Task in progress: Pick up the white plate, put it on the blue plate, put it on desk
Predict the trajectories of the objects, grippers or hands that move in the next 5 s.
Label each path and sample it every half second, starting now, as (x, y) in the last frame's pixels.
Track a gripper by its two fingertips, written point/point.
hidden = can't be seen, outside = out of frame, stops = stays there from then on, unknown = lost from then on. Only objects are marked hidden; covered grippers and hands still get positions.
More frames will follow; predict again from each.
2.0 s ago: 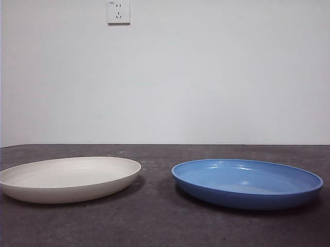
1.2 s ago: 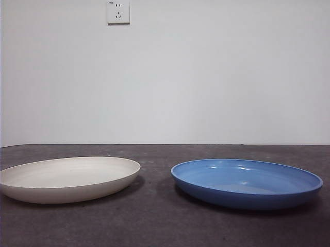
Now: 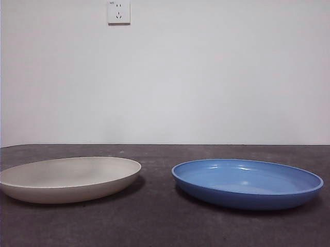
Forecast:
white plate: (70, 180) (70, 180) (70, 180) (70, 180) (70, 180) (70, 180) (70, 180) (70, 180) (74, 171) (83, 152) (124, 126)
left gripper: outside outside outside outside (46, 82)/(0, 111) (49, 124)/(0, 151) (56, 144)/(6, 171) (53, 154)/(12, 174) (41, 161)/(18, 167) (38, 142)/(23, 148) (74, 118)/(63, 122)

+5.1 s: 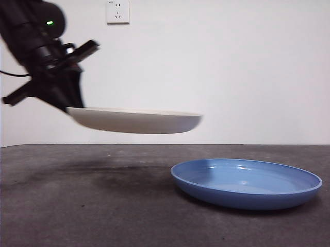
white plate: (135, 120) (198, 103) (239, 131) (247, 151) (253, 156) (257, 157) (245, 170) (245, 173) stops
left gripper: (84, 112)/(73, 117) (141, 100)/(141, 110) (175, 123)/(174, 134) (182, 142)/(180, 153) (186, 146)/(184, 157) (190, 146)/(186, 157) (190, 153)/(176, 157) (199, 133)/(170, 149) (196, 76)/(149, 107) (176, 15)/(130, 56) outside

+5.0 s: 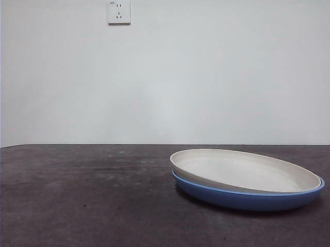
white plate: (245, 174) (245, 174) (245, 174) (245, 174) (245, 174) (245, 174) (245, 174) (241, 171) (215, 149) (172, 149) (153, 160)
blue plate: (248, 185) (248, 185) (248, 185) (248, 185) (248, 185) (248, 185) (248, 185) (244, 182) (218, 157) (175, 158) (155, 169)
right gripper: outside outside (307, 36)/(329, 63) (273, 99)/(324, 127) (265, 138)/(313, 162) (262, 158)/(299, 174) (277, 171)/(296, 176) (290, 174)/(299, 174) (267, 146)/(276, 146) (229, 150)/(237, 150) (211, 163)/(220, 164)

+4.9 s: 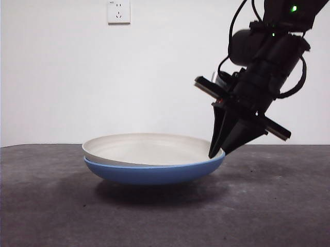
white plate: (153, 154) (153, 173) stops
blue plate: (155, 163) (154, 182) stops
right gripper: (211, 157)/(220, 158) (211, 177)/(222, 177) (199, 157)/(242, 180) (238, 81)/(291, 104) (321, 30)/(329, 51) outside outside outside outside outside outside

